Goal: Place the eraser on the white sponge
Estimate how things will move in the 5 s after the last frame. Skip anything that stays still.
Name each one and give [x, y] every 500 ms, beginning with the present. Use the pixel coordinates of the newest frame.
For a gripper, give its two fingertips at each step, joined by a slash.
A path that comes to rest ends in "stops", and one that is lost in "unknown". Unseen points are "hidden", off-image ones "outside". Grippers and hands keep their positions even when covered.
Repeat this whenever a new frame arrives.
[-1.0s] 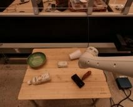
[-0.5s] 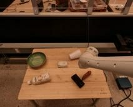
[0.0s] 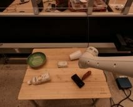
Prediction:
robot's right gripper: [83, 67]/[79, 67] [83, 67]/[79, 67] [83, 67]/[79, 67] [82, 67]/[79, 67] [82, 69]/[75, 70] [83, 70]/[76, 71] [83, 74]/[76, 75] [83, 74]/[77, 76] [83, 75]/[77, 77] [82, 75]/[76, 78] [81, 75]/[77, 77]

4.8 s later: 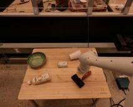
black rectangular eraser: [78, 81] [78, 81] [78, 81] [78, 81] [78, 81] [78, 81] [74, 68] [67, 59] [66, 59] [64, 60] [63, 62]
robot's right gripper: [82, 74]/[77, 77] [82, 75]/[75, 79] [83, 75]/[73, 81] [81, 75]/[72, 83] [77, 78]/[71, 83] [76, 79]/[75, 80] [71, 67]/[70, 68] [65, 59]/[64, 60] [63, 58]/[62, 59] [64, 59]/[60, 62] [63, 59]/[56, 65]

